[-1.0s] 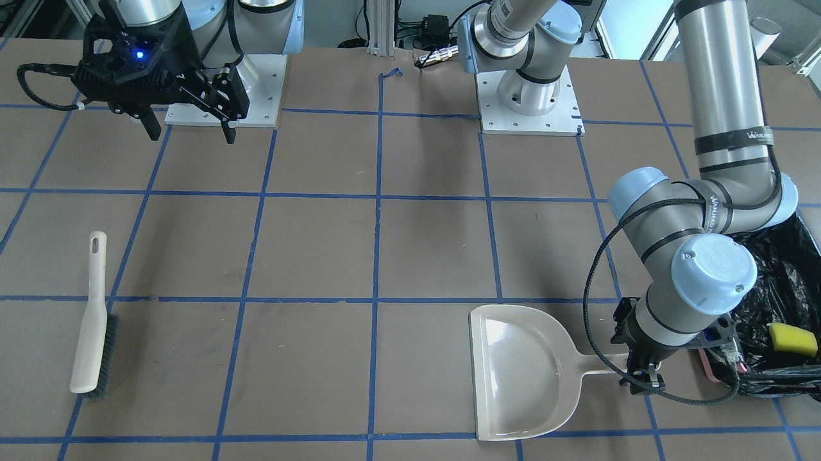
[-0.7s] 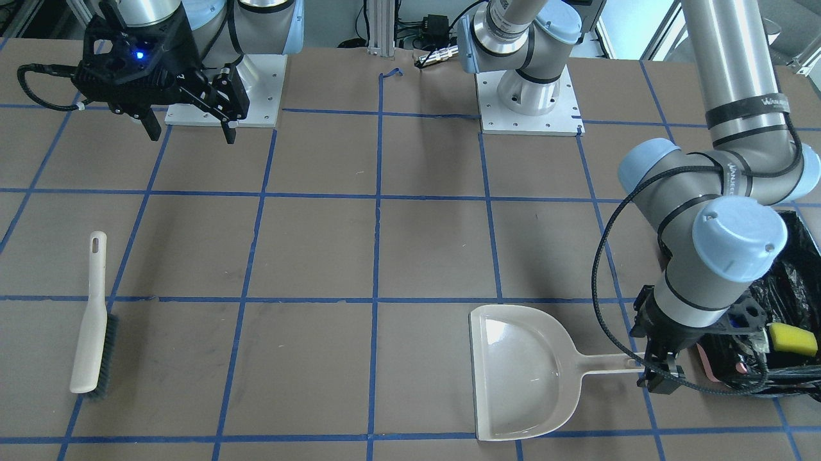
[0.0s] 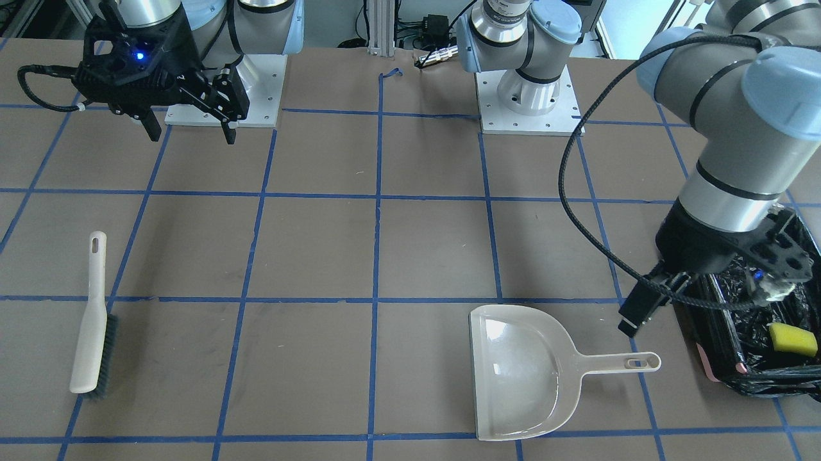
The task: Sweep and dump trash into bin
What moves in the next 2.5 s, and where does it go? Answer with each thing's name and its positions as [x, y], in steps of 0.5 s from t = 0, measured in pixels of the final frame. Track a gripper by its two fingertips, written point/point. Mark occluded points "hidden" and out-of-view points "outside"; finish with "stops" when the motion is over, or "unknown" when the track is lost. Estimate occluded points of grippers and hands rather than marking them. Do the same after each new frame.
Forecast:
robot's left gripper: [664, 303]/[630, 336] [631, 237]/[591, 260] [604, 194]/[560, 214] [592, 173]/[536, 177] [594, 156]/[537, 158] [585, 158]/[527, 159]

